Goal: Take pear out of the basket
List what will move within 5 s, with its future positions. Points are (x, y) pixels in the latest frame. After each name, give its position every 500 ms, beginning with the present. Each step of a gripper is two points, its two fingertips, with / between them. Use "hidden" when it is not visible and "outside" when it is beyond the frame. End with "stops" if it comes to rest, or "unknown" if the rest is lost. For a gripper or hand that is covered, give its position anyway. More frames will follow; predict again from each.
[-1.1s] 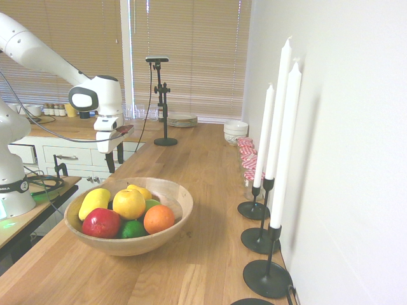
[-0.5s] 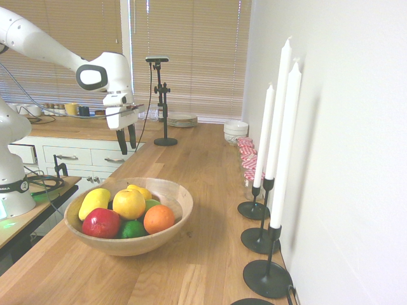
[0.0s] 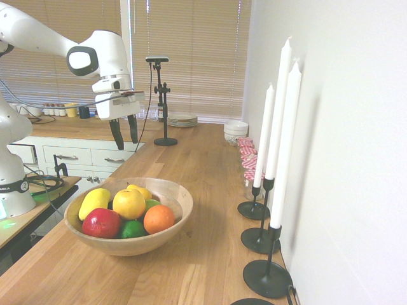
round yellow pear: (129, 204) (129, 204) (129, 204) (129, 204) (129, 204) (129, 203) (132, 195) (147, 162) (163, 129) (160, 153) (158, 172)
robot gripper: (121, 149)/(135, 143) (115, 160)/(134, 152) (109, 172)/(133, 160) (111, 189)/(135, 175) (114, 207)/(137, 190) (117, 215)/(139, 197) (123, 211)/(143, 192) (143, 174)/(155, 160) (162, 138)/(167, 128) (159, 162)/(164, 151) (157, 182)/(162, 170)

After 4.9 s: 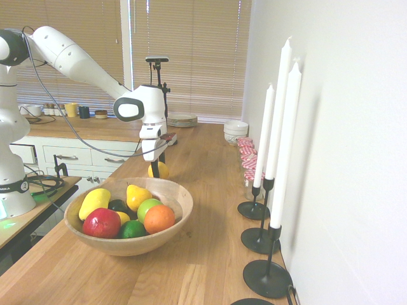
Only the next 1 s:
robot gripper: (157, 181)/(162, 170) (156, 184)/(162, 172) (149, 184)/(157, 170)

